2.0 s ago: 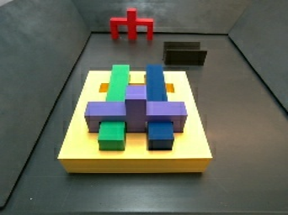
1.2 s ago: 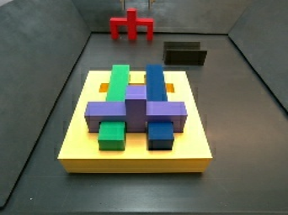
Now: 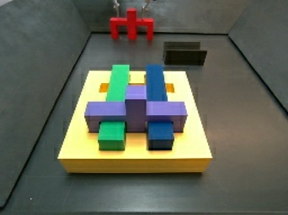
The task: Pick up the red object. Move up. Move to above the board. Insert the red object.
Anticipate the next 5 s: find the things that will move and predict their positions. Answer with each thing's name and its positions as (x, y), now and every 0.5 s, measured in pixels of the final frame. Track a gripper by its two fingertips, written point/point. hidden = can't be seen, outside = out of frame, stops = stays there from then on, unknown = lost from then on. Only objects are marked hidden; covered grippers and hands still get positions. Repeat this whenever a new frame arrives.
red three-pronged block: (132, 24) (130, 23) (129, 23) (128, 23) (130, 17) (128, 1) hidden hidden hidden (189, 0) (150, 5)
robot gripper: (118, 18)/(142, 19) (125, 17)/(136, 18) (123, 16)/(135, 17) (122, 16)/(134, 17) (125, 10)/(136, 11) outside outside outside outside outside outside

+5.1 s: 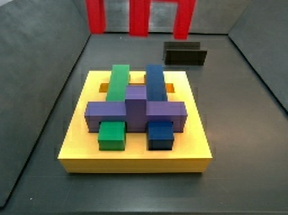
red three-pronged block: (140, 7) (145, 37) (141, 41) (137, 45) (134, 49) (136, 53) (138, 61) (136, 64) (137, 65) (137, 66) (137, 67)
robot gripper: outside (134, 24)/(158, 26) (130, 30)/(154, 31) (126, 35)/(150, 37) (123, 41)/(145, 42) (125, 45)/(148, 46) (128, 53)/(149, 55) (126, 57)/(148, 58) (126, 58)/(148, 59) stops

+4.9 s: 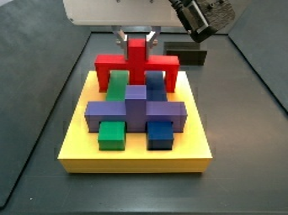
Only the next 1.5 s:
robot gripper: (126, 60)/(148, 61) (126, 62)/(148, 63) (126, 65)/(148, 65) (126, 66)/(148, 66)

